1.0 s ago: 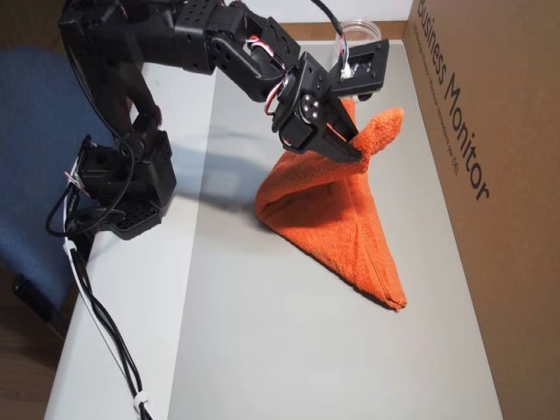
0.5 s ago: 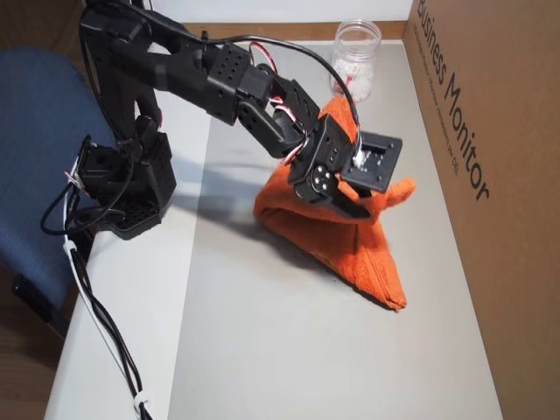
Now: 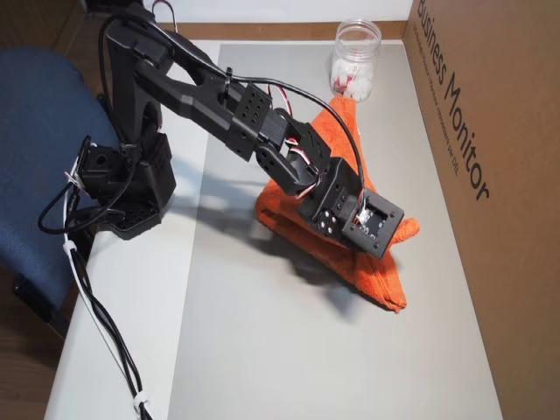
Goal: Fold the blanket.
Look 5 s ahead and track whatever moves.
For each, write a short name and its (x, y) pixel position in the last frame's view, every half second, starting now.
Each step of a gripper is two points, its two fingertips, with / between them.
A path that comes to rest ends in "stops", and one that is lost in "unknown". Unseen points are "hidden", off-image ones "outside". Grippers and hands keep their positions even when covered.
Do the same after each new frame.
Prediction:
black robot gripper: (373, 253)/(377, 243) (368, 290)/(375, 281) (363, 297)/(372, 288) (358, 305)/(370, 295) (353, 313)/(367, 303) (358, 262)/(368, 253) (364, 211)/(369, 203) (346, 150)/(350, 144) (316, 139)/(320, 133) (284, 140)/(288, 135) (253, 142)/(256, 136)

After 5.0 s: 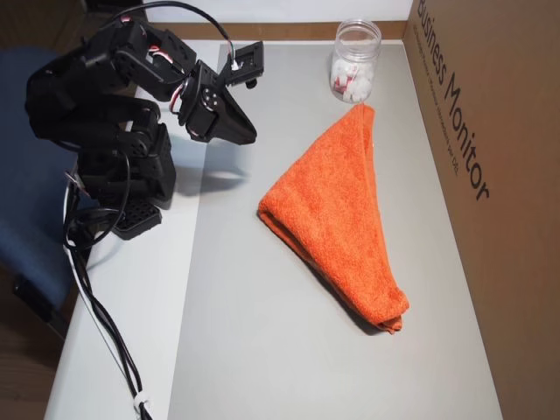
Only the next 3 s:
black robot gripper: (253, 142)/(256, 136) (250, 159)/(253, 154) (246, 177)/(250, 171) (239, 188)/(242, 183) (228, 195)/(231, 190) (223, 198)/(227, 192) (223, 198)/(227, 192)

